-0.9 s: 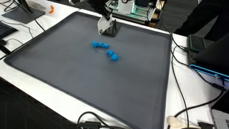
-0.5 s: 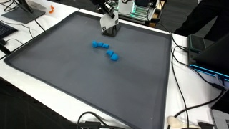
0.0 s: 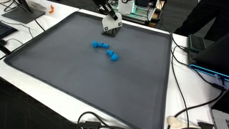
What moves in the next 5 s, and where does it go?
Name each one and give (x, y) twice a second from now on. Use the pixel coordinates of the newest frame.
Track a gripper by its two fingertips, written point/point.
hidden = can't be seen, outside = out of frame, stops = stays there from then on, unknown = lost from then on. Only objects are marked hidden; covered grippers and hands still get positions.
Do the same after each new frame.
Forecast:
white dough scraper with markers: (112, 22) (114, 22) (113, 23) (112, 25) (111, 26) (110, 26) (109, 27) stops
gripper: (116, 19)/(116, 19) (117, 19)/(118, 19) (116, 21)/(116, 21) (116, 23)/(116, 23) (115, 24)/(115, 24) (114, 25)/(114, 25) (113, 25)/(113, 26) stops

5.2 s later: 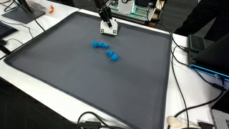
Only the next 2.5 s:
gripper: (113, 25)/(111, 27) (112, 21)/(109, 24) (110, 17)/(108, 20) (108, 9)/(108, 13) outside/(111, 4) (100, 0)/(114, 5)

